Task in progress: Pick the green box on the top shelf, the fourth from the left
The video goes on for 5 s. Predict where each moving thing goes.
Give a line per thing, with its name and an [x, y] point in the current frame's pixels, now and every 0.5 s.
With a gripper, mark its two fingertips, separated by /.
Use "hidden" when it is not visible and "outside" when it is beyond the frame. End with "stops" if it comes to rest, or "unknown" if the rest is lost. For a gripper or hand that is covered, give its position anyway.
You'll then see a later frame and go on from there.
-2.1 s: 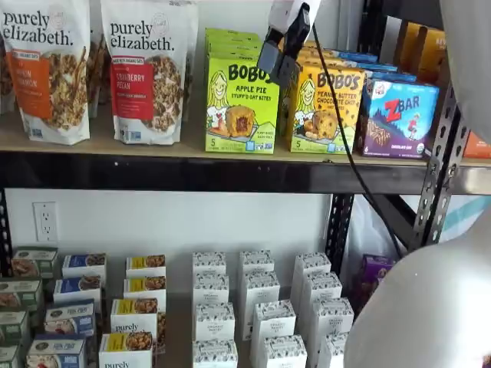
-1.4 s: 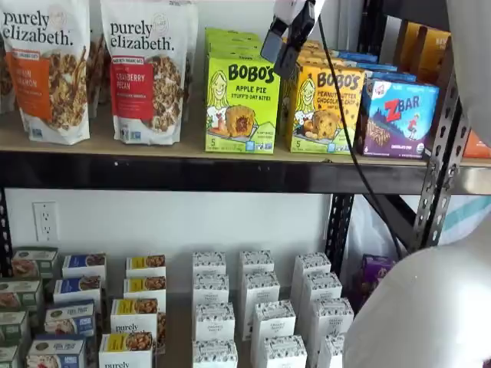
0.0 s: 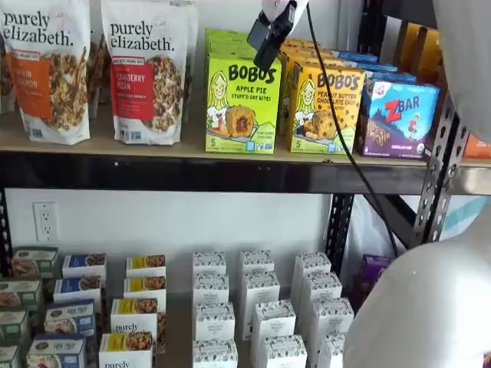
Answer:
white gripper with black fingers: [261, 67]/[255, 47] [260, 68]/[254, 46] [264, 72]/[258, 50] [267, 78]/[260, 55] [264, 80]/[257, 56] [262, 77]/[254, 54] [262, 79]/[255, 55] [262, 84]/[255, 58] [261, 88]/[254, 61] [261, 92]/[255, 64] [259, 93]/[254, 66]

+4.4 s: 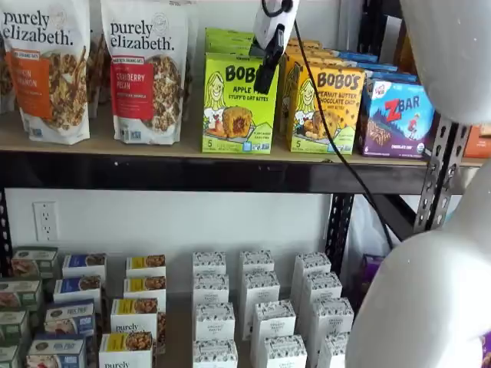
green Bobo's apple pie box: [239, 103] [239, 103] [239, 103] [239, 103] [239, 103] [240, 101] [242, 97] [251, 94] [265, 99] [280, 108] [290, 118]
white gripper with black fingers: [261, 91]/[255, 64] [259, 93]/[254, 66] [258, 94]/[254, 68] [257, 94]/[254, 71] [256, 93]/[254, 77] [256, 90]/[254, 76] [258, 83]/[256, 69] [266, 79]/[263, 66] [281, 83]/[277, 69] [296, 91]/[291, 77] [306, 100]/[301, 86]

